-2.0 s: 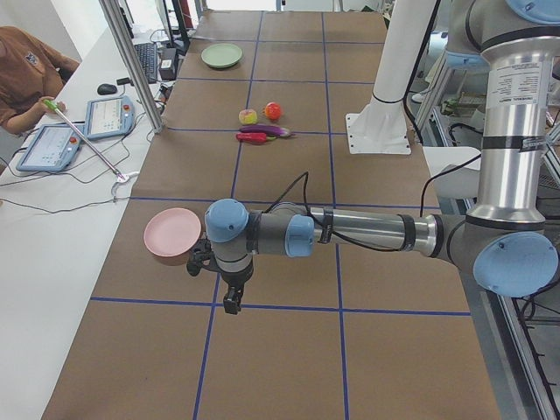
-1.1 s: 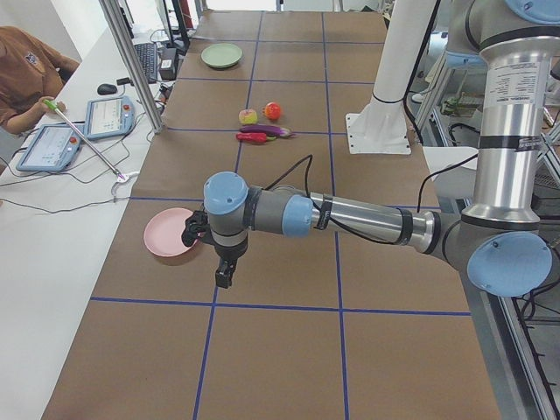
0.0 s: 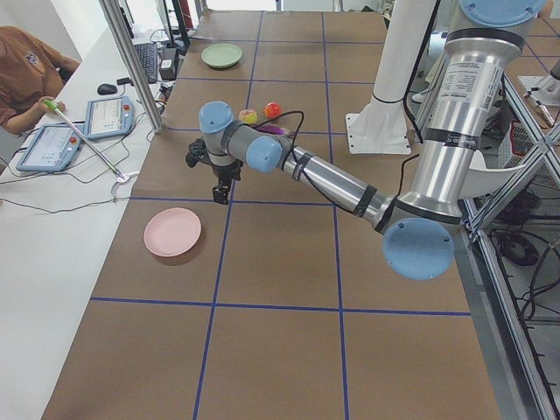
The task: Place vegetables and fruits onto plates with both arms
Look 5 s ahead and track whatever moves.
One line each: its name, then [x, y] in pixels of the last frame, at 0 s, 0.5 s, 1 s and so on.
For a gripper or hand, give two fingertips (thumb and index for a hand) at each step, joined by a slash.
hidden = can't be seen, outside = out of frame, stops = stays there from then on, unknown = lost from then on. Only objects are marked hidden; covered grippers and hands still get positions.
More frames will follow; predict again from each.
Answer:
red chili pepper: hidden hidden hidden [254, 137] [254, 137] [254, 137] [253, 137] [246, 137] [227, 136] [207, 137] [186, 154]
robot's left gripper: [225, 203]/[237, 181] [237, 164]/[242, 145] [244, 141]/[246, 125] [248, 139]/[249, 124] [246, 143]/[247, 130] [250, 144]/[251, 133] [254, 145]/[255, 135] [249, 142]/[249, 136] [230, 139]/[230, 134] [209, 142]/[210, 136] [188, 160]/[189, 154]
robot's right gripper: [277, 4]/outside [277, 5]/outside [276, 5]/outside [276, 5]/[276, 0] [269, 4]/[269, 0] [259, 10]/[260, 5] [256, 14]/[257, 9] [251, 20]/[254, 16] [249, 41]/[253, 36] [256, 76]/[261, 69] [259, 99]/[263, 90]

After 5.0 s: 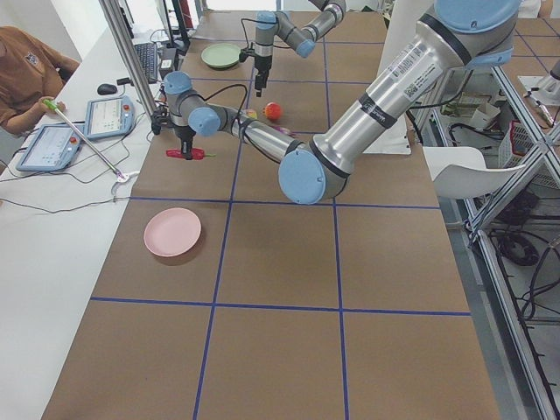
red chili pepper: [186, 154] [176, 162] [168, 168] [164, 172] [162, 184] [164, 203] [166, 223] [168, 243] stops
round red fruit: [272, 111] [272, 111] [272, 111] [272, 111] [272, 111] [263, 99] [253, 85] [244, 72] [232, 52] [224, 41] [220, 41]
robot's left gripper: [188, 160]/[189, 154] [175, 169]/[177, 163] [171, 173]/[172, 167] [166, 178]/[168, 171] [164, 189]/[166, 182] [164, 212]/[166, 205] [164, 233]/[167, 227] [161, 232]/[167, 222] [165, 193]/[174, 178] [197, 150]/[201, 135] [228, 126]/[232, 111]
robot's right gripper: [259, 98]/[263, 90] [262, 107]/[267, 98] [264, 110]/[268, 101] [266, 113]/[270, 104] [268, 117]/[272, 106] [267, 115]/[271, 107] [256, 99]/[261, 92] [239, 76]/[245, 70] [226, 50]/[229, 43] [220, 43]/[222, 35] [218, 45]/[219, 37]

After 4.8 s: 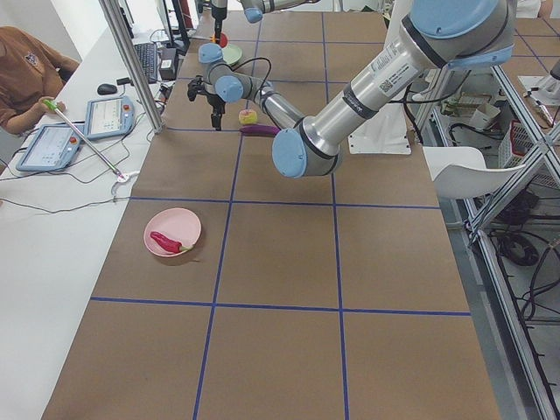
purple eggplant: [266, 131] [266, 131] [266, 131] [266, 131] [266, 131] [266, 131] [266, 131] [258, 129] [246, 127] [234, 124] [198, 139]
round red fruit: [220, 40] [220, 43] [218, 45] [217, 47] [215, 50] [213, 50] stops
human hand on the left: [54, 99]/[64, 107] [54, 99]/[64, 107] [53, 99]/[64, 107] [53, 98]/[63, 107] [52, 98]/[63, 108] [40, 97]/[53, 110] [27, 96]/[42, 113] [27, 89]/[42, 101] [31, 79]/[45, 83] [36, 69]/[48, 66] [40, 66]/[54, 60]
human hand on the right: outside outside outside outside [87, 54]/[91, 51] [99, 46]/[103, 42] [111, 37]/[117, 33] [95, 38]/[97, 34] [67, 44]/[65, 39] [38, 49]/[32, 43] [35, 48]/[28, 42]
robot's left gripper: [217, 132]/[221, 116] [239, 125]/[244, 109] [250, 129]/[256, 113] [263, 132]/[269, 117] [272, 131]/[278, 117] [269, 131]/[275, 118] [265, 135]/[270, 122] [265, 136]/[270, 125] [267, 132]/[268, 127] [244, 127]/[245, 121] [202, 140]/[204, 134]
robot's right gripper: [218, 44]/[219, 36] [218, 47]/[219, 39] [221, 54]/[221, 45] [221, 56]/[221, 45] [221, 51]/[221, 42] [222, 45]/[223, 38] [222, 44]/[224, 38] [222, 43]/[224, 37] [221, 44]/[224, 38] [223, 55]/[228, 50] [226, 81]/[232, 75]

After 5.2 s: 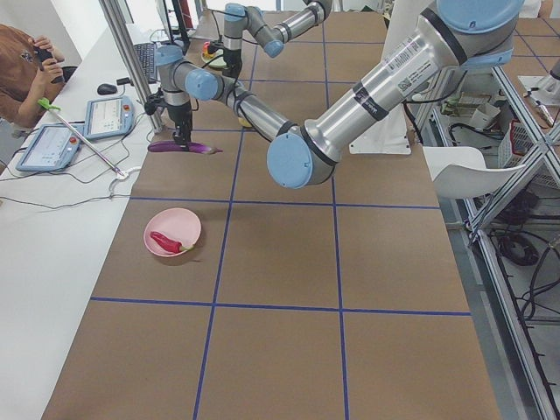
purple eggplant: [183, 147] [172, 157] [161, 167] [153, 173] [151, 175] [151, 176] [152, 182] [155, 193] [165, 213] [170, 217] [174, 218]
yellow peach: [248, 117] [248, 117] [248, 117] [248, 117] [248, 117] [247, 117] [244, 113] [237, 104] [224, 87] [217, 76] [211, 66]
black drink bottle: [48, 63] [48, 64] [49, 64] [48, 64] [46, 63] [47, 63] [47, 63] [48, 63] [49, 64] [36, 57] [21, 50]
human hand on the left: [41, 66]/[56, 60] [41, 67]/[56, 61] [42, 67]/[57, 62] [41, 67]/[56, 61] [39, 66]/[54, 60] [40, 66]/[54, 61] [40, 66]/[55, 61] [41, 67]/[56, 62] [42, 67]/[57, 62] [31, 61]/[43, 55] [17, 54]/[28, 46]
human hand on the right: [37, 47]/[30, 40] [36, 47]/[29, 41] [36, 47]/[29, 42] [35, 46]/[28, 41] [33, 45]/[26, 40] [34, 46]/[26, 40] [35, 46]/[29, 40] [38, 46]/[32, 40] [40, 46]/[38, 39] [51, 43]/[55, 43] [63, 41]/[74, 49]
robot's left gripper: [187, 151]/[189, 146] [162, 174]/[166, 168] [159, 176]/[162, 170] [155, 178]/[159, 172] [154, 179]/[158, 173] [154, 179]/[158, 173] [154, 180]/[158, 174] [156, 199]/[160, 193] [167, 219]/[172, 214] [170, 225]/[175, 220] [161, 218]/[178, 207]
robot's right gripper: [227, 91]/[234, 84] [232, 109]/[239, 100] [240, 117]/[246, 107] [243, 119]/[249, 109] [245, 120]/[251, 110] [246, 122]/[252, 112] [246, 122]/[250, 113] [237, 108]/[242, 102] [223, 90]/[230, 85] [216, 79]/[223, 74] [210, 67]/[217, 63]

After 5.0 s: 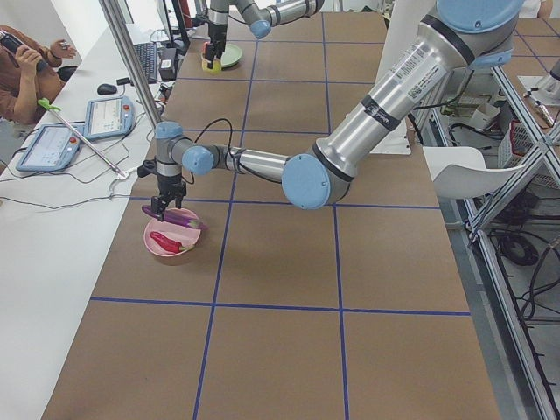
yellow peach: [211, 66] [216, 59] [222, 53] [227, 47] [228, 49] [229, 51] stops
black drink bottle: [21, 50] [16, 42] [10, 35] [6, 29] [24, 42] [41, 56] [51, 64] [53, 65] [54, 67] stops
human hand on the left: [17, 54]/[28, 46] outside outside outside outside outside [44, 69]/[60, 64] [45, 70]/[61, 65] stops
human hand on the right: [63, 41]/[74, 49] [63, 43]/[73, 51] [63, 45]/[72, 53] [63, 47]/[71, 55] [56, 45]/[61, 46] [49, 43]/[51, 38] [42, 42]/[38, 35] [43, 42]/[47, 38] [45, 43]/[55, 41] [45, 43]/[57, 42] [44, 44]/[52, 41]
robot's left gripper: [161, 218]/[178, 207] [164, 194]/[181, 183] [172, 180]/[186, 167] [175, 177]/[188, 164] [177, 177]/[190, 164] [178, 178]/[191, 165] [178, 177]/[191, 163] [183, 177]/[195, 162] [190, 203]/[205, 185] [192, 236]/[210, 215] [202, 265]/[219, 241]
robot's right gripper: [210, 67]/[217, 63] [211, 53]/[215, 47] [222, 51]/[223, 44] [229, 51]/[229, 43] [233, 51]/[232, 43] [232, 52]/[232, 41] [230, 46]/[230, 36] [233, 30]/[234, 23] [247, 20]/[249, 14] [262, 14]/[262, 9] [270, 10]/[270, 5]

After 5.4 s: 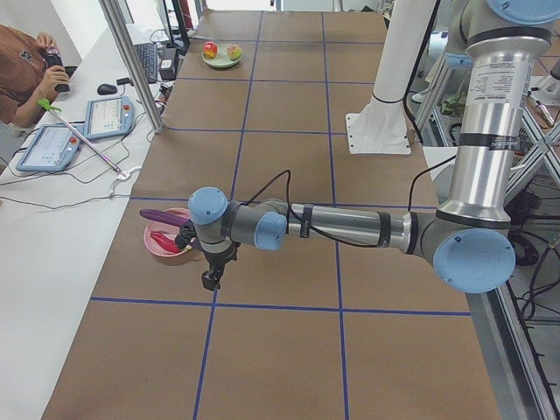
black drink bottle: [57, 70] [57, 70] [56, 69] [52, 67] [41, 62] [40, 60] [47, 58] [71, 45] [95, 33] [108, 26] [108, 26]
human hand on the left: [48, 72]/[64, 68] [48, 72]/[64, 68] [48, 72]/[63, 68] [44, 71]/[60, 66] [34, 68]/[51, 63] [32, 65]/[49, 62] [36, 63]/[53, 63] [43, 66]/[58, 67] [50, 68]/[64, 71] [44, 80]/[53, 88] [31, 93]/[37, 107]
human hand on the right: [43, 45]/[49, 40] [43, 45]/[51, 41] [44, 45]/[53, 42] [41, 46]/[47, 43] [34, 49]/[30, 44] [38, 56]/[35, 51] [51, 66]/[56, 60] [71, 54]/[77, 50] [92, 42]/[98, 39] [94, 47]/[100, 44] [84, 60]/[88, 56]
robot's left gripper: [217, 285]/[232, 260] [221, 287]/[234, 259] [220, 286]/[232, 257] [228, 301]/[240, 271] [237, 306]/[248, 276] [239, 305]/[250, 275] [239, 304]/[249, 274] stops
robot's right gripper: [273, 9]/[273, 4] [275, 5]/[276, 1] [280, 3]/outside [284, 6]/[287, 1] [285, 7]/[288, 2] [284, 7]/[286, 2] stops

